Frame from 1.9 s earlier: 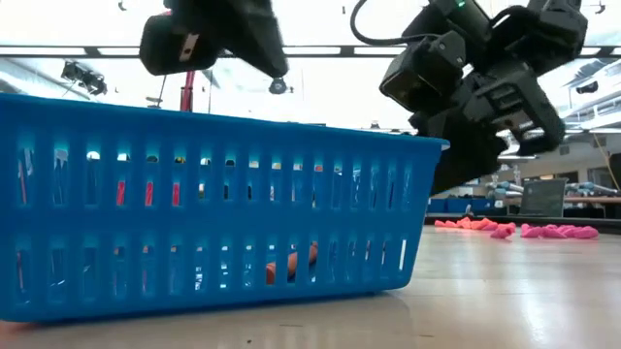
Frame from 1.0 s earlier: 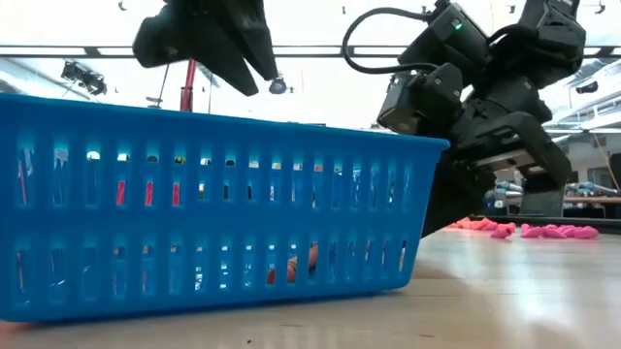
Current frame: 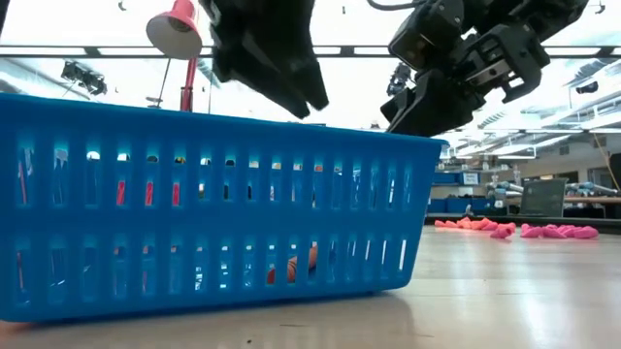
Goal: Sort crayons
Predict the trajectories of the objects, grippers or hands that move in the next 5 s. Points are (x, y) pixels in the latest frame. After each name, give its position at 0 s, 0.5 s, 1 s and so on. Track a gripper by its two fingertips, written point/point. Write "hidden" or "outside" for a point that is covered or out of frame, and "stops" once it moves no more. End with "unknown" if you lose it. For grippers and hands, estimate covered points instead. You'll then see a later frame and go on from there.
orange crayon: hidden hidden hidden hidden (260, 259) (244, 258) (218, 257) (192, 255) (186, 255) stops
robot's left gripper: (308, 113)/(324, 104) (333, 142)/(353, 136) (341, 141)/(346, 139) (290, 145)/(296, 140) (245, 137)/(259, 122) (233, 143)/(262, 106) (214, 158)/(233, 149) (223, 199)/(249, 195) (223, 222)/(250, 221) (213, 235)/(242, 234) (209, 246)/(236, 244)
robot's right gripper: (384, 148)/(382, 149) (382, 143)/(380, 144) (381, 131)/(377, 133) (386, 109)/(372, 118) (373, 109)/(363, 113) (373, 109)/(364, 114) (368, 101)/(360, 108) (372, 97)/(365, 109) stops

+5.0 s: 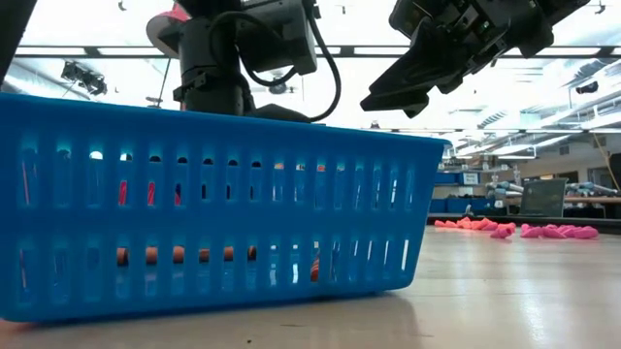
orange crayon: hidden hidden hidden hidden hidden (258, 86) (230, 190) (207, 273) stops
robot's left gripper: (209, 246)/(236, 244) (208, 248)/(223, 248) (214, 249)/(215, 249) (227, 221)/(229, 220) (279, 94)/(281, 91) (238, 94)/(239, 88) (192, 156)/(197, 137) (215, 108)/(226, 74) (253, 173)/(260, 168) (196, 211)/(208, 209) (177, 229)/(192, 230)

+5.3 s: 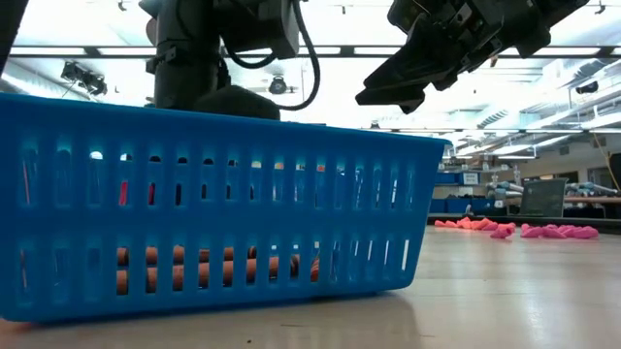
robot's left gripper: (175, 222)/(191, 223) (168, 224)/(182, 227) (160, 240)/(173, 244) (174, 242)/(183, 245) (179, 242)/(185, 244) (191, 217)/(194, 216) (199, 177)/(201, 176) (219, 210)/(230, 208) (220, 210)/(224, 208) (211, 229)/(213, 228) (199, 240)/(201, 240)
robot's right gripper: (365, 89)/(358, 101) (362, 91)/(356, 103) (361, 90)/(356, 102) (360, 88)/(355, 100) (360, 88)/(355, 100) (362, 91)/(356, 102) (361, 94)/(355, 107) (361, 83)/(355, 99) (380, 96)/(372, 112) (378, 95)/(371, 111) (374, 99)/(369, 113)

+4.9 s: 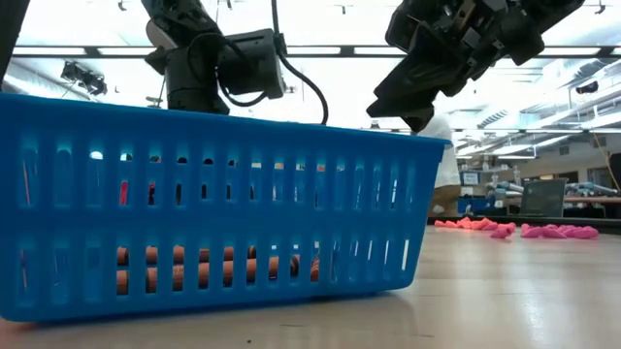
orange crayon: hidden hidden hidden (236, 65) (194, 182) (213, 259) stops
robot's left gripper: (200, 240)/(202, 239) (209, 237)/(210, 237) (247, 170)/(249, 168) (256, 67)/(258, 57) (207, 170)/(212, 152) (256, 82)/(271, 38) (225, 180)/(234, 169) (200, 197)/(199, 195) (168, 226)/(166, 227) (166, 243)/(164, 248) (165, 248)/(165, 249)
robot's right gripper: (376, 97)/(370, 112) (373, 95)/(367, 110) (381, 112)/(377, 126) (374, 97)/(369, 111) (377, 92)/(371, 108) (374, 92)/(369, 108) (373, 98)/(367, 112) (371, 98)/(366, 112) stops

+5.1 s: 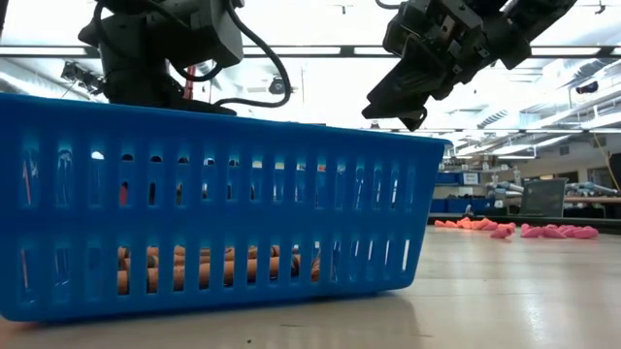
robot's left gripper: (164, 249)/(164, 249) (177, 239)/(177, 239) (224, 189)/(224, 188) (250, 84)/(251, 79) (204, 167)/(205, 161) (206, 166)/(222, 124) (255, 68)/(265, 48) (234, 46)/(236, 41) (214, 68)/(214, 68) (188, 109)/(188, 109) (174, 115)/(174, 114)
robot's right gripper: (368, 101)/(364, 114) (366, 105)/(363, 117) (369, 110)/(366, 122) (369, 110)/(366, 121) (368, 107)/(365, 119) (368, 107)/(365, 119) (372, 64)/(371, 78) (401, 64)/(400, 78) (413, 52)/(411, 68) (418, 36)/(417, 52) (419, 3)/(418, 18)

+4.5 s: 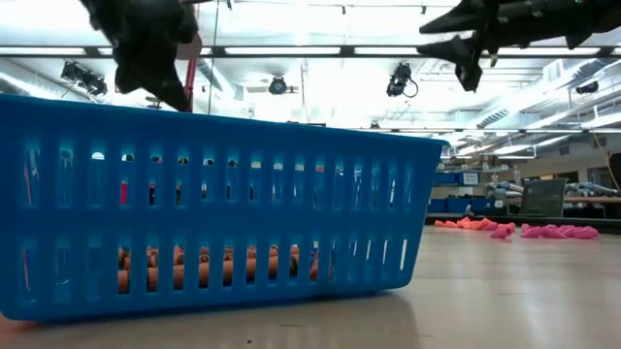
robot's left gripper: (188, 109)/(188, 109) (174, 115)/(174, 114) (165, 88)/(165, 87) (153, 121)/(152, 120) (151, 121)/(151, 120) (158, 121)/(158, 120) (156, 128)/(156, 127) stops
robot's right gripper: (418, 36)/(417, 52) (419, 3)/(418, 18) outside outside (447, 12)/(451, 25) (462, 50)/(462, 63) (459, 59)/(460, 68) (455, 78)/(459, 81) stops

